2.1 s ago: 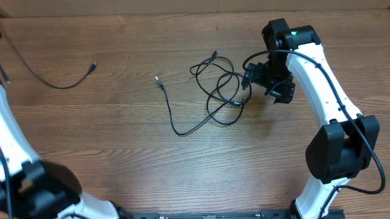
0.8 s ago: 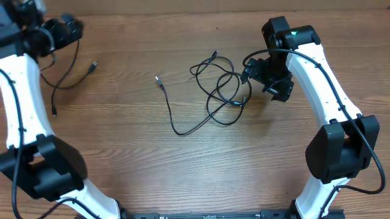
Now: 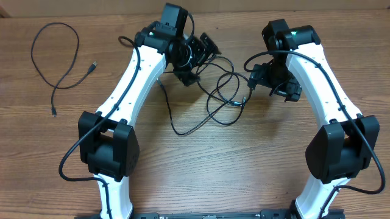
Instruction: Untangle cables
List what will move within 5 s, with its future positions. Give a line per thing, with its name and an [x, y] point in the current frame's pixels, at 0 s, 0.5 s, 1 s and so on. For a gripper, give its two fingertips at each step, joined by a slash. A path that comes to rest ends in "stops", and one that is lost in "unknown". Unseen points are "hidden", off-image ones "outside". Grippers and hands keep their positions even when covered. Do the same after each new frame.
long coiled black cable: [224, 91] [207, 80] [189, 69] [157, 61] [149, 62] stops
wavy black USB cable: [195, 100] [180, 83] [166, 66] [153, 42] [164, 39] [165, 49] [151, 57] [174, 43] [176, 43] [167, 52] [152, 70]
robot's left gripper: [200, 77]/[218, 53] [204, 76]/[210, 65] outside outside outside outside outside outside outside outside [123, 10]/[123, 10]
robot's right gripper: [256, 90]/[286, 99] [256, 87]/[286, 97] [253, 73]/[282, 84] [253, 73]/[282, 83] [241, 66]/[268, 78] [214, 75]/[238, 78] [182, 81]/[204, 92] [187, 78]/[206, 97] [173, 78]/[183, 104] [185, 87]/[185, 87] [200, 75]/[202, 76]

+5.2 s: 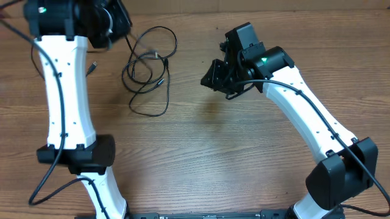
wavy black USB cable: [147, 76] [163, 88] [250, 73] [174, 88] [198, 85] [253, 70] [239, 85] [243, 88] [247, 87] [242, 86] [212, 82]
robot's left gripper: [132, 31]/[132, 31] [186, 62]/[186, 62] [290, 35]/[290, 35] [195, 62]/[195, 62] [250, 39]/[250, 39] [253, 38]/[253, 38] [232, 54]/[232, 54] [239, 57]/[239, 58] [238, 63]/[245, 63] [244, 73]/[245, 73] [208, 46]/[208, 46]
robot's right gripper: [204, 83]/[212, 85] [252, 84]/[261, 89] [302, 88]/[309, 95] [299, 86]/[309, 94] [301, 87]/[308, 93] [319, 92]/[328, 102] [319, 91]/[328, 100] stops

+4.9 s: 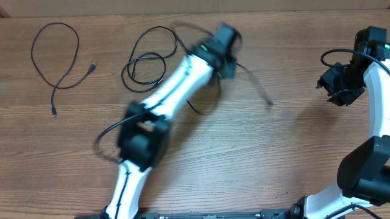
long coiled black cable: [149, 62] [149, 62] [149, 62] [149, 62] [149, 62] [149, 62] [149, 62] [149, 62] [156, 66] [175, 67] [184, 54]
wavy black USB cable: [227, 86] [154, 66] [114, 53] [119, 49] [121, 45] [126, 41] [127, 39] [127, 37] [128, 37] [132, 38] [139, 43]
robot's left gripper: [225, 68]/[225, 68] [93, 6]/[93, 5] [102, 15]/[102, 15] [102, 36]/[103, 36] [99, 26]/[123, 14] [151, 41]/[179, 42] [136, 73]/[163, 62] [134, 102]/[148, 82] [142, 97]/[142, 96] [181, 87]/[181, 87] [157, 33]/[158, 33]
robot's right gripper: [318, 89]/[328, 99] [318, 88]/[328, 99] [317, 86]/[329, 99] [317, 86]/[329, 99] [310, 78]/[324, 95] [305, 75]/[324, 95] [310, 72]/[330, 93] stops

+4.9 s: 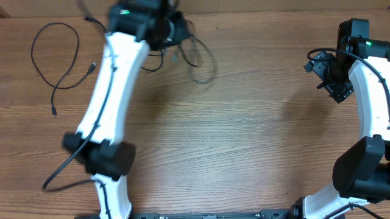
long coiled black cable: [191, 52] [165, 59] [116, 81] [59, 103] [65, 53] [21, 66] [44, 84] [79, 30] [36, 54] [30, 76] [56, 43]
wavy black USB cable: [139, 41] [141, 46] [137, 54] [111, 68] [103, 72] [104, 72] [104, 74] [104, 74] [104, 74] [101, 76] [101, 76]
robot's left gripper: [178, 36]/[178, 36] [139, 38]/[139, 38] [95, 60]/[96, 60] [3, 89]/[4, 89] [70, 35]/[71, 35] outside outside [30, 5]/[30, 5] outside outside [7, 16]/[7, 16]

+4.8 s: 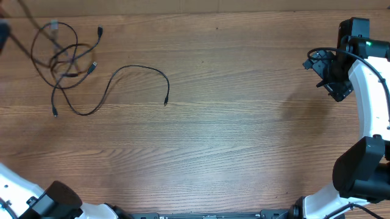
long coiled black cable: [52, 47] [64, 33] [20, 115] [24, 142] [41, 154] [45, 146] [47, 134] [44, 128] stops
robot's left gripper: [5, 24]/[5, 25] outside outside outside [19, 157]/[18, 143] [44, 119]/[46, 109] [57, 107]/[63, 96] [88, 90]/[100, 77] [138, 97]/[162, 96] [135, 101]/[162, 99] [156, 104]/[184, 114]

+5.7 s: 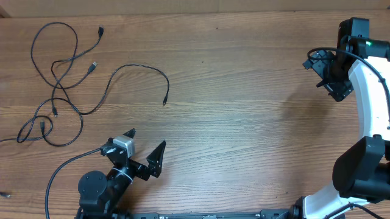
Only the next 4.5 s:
robot's left gripper: [136, 131]/[164, 141] [115, 126]/[146, 128] [108, 126]/[141, 130] stops
robot's right gripper: [308, 70]/[330, 93] [308, 70]/[330, 93] [308, 70]/[330, 93] [308, 70]/[330, 93] [308, 70]/[330, 93] [308, 70]/[330, 93] [309, 69]/[330, 92] [320, 36]/[340, 60] [308, 54]/[328, 76] [310, 98]/[329, 112]

